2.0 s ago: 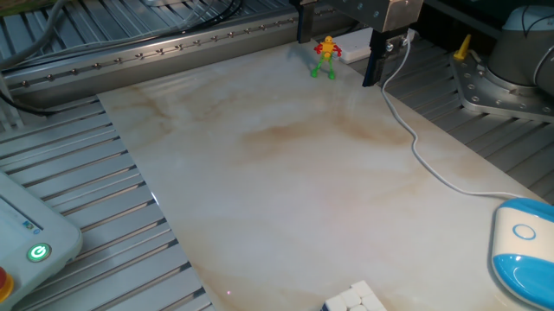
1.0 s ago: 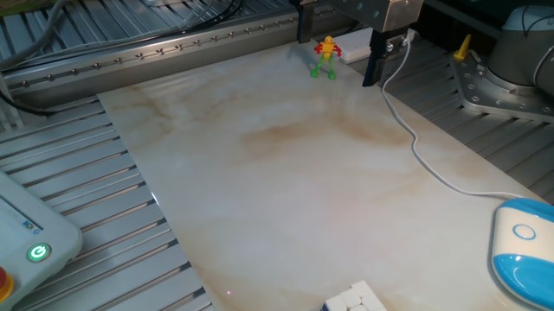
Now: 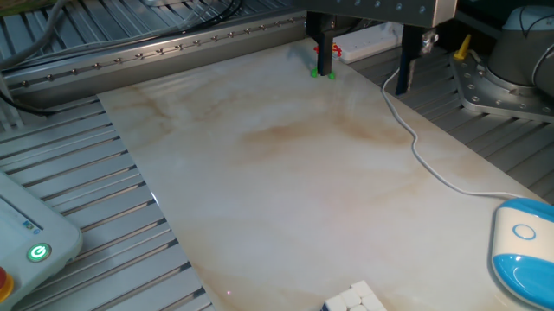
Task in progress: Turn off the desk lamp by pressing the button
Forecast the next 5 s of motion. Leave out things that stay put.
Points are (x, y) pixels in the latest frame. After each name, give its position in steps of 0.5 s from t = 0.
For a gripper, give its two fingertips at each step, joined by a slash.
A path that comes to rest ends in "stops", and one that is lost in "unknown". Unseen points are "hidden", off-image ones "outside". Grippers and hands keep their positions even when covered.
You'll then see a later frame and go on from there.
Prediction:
gripper: (398, 88)/(324, 71) (404, 87)/(324, 74) (405, 86)/(321, 77) (380, 83)/(299, 75) (375, 81)/(295, 74) (385, 83)/(304, 79) (428, 91)/(337, 94) (468, 91)/(365, 103) (478, 88)/(375, 102) (471, 84)/(376, 97) (474, 86)/(385, 104)

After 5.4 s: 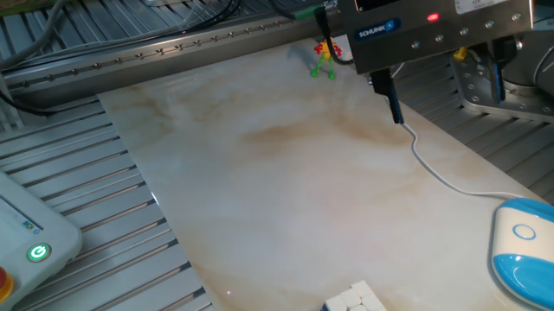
gripper: (494, 96)/(402, 118) (481, 118)/(393, 127) (473, 135)/(389, 136) (482, 157)/(398, 154) (480, 175)/(398, 169) (473, 181)/(394, 174) (475, 174)/(397, 168) (488, 172)/(409, 170) (492, 174)/(412, 172) (506, 175)/(425, 176) (507, 179)/(427, 181)

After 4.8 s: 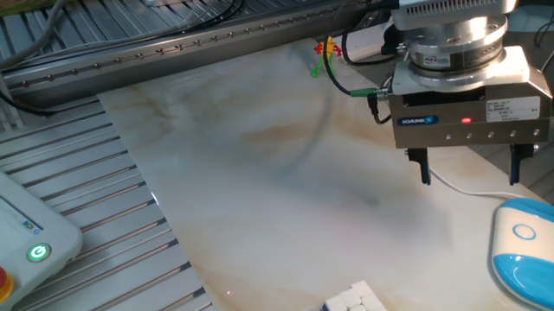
gripper: (508, 176)/(427, 178) (506, 185)/(428, 186) (500, 200)/(422, 196) (497, 200)/(420, 192) (509, 201)/(431, 192) (516, 210)/(438, 198) (521, 209)/(443, 198) (524, 211)/(447, 201) (517, 214)/(443, 203) (522, 220)/(448, 210) (523, 224)/(449, 214)

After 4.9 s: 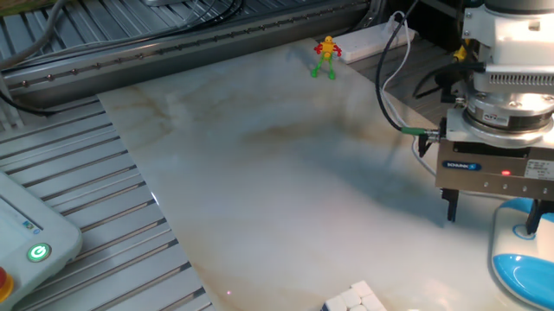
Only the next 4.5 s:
gripper: (524, 224)/(450, 214) (518, 225)/(446, 215) (514, 225)/(442, 215) (511, 226)/(440, 216) (512, 214)/(440, 205) (513, 189)/(435, 180) (468, 171)/(394, 156) (424, 175)/(356, 151) (402, 183)/(341, 151) (397, 196)/(339, 161)

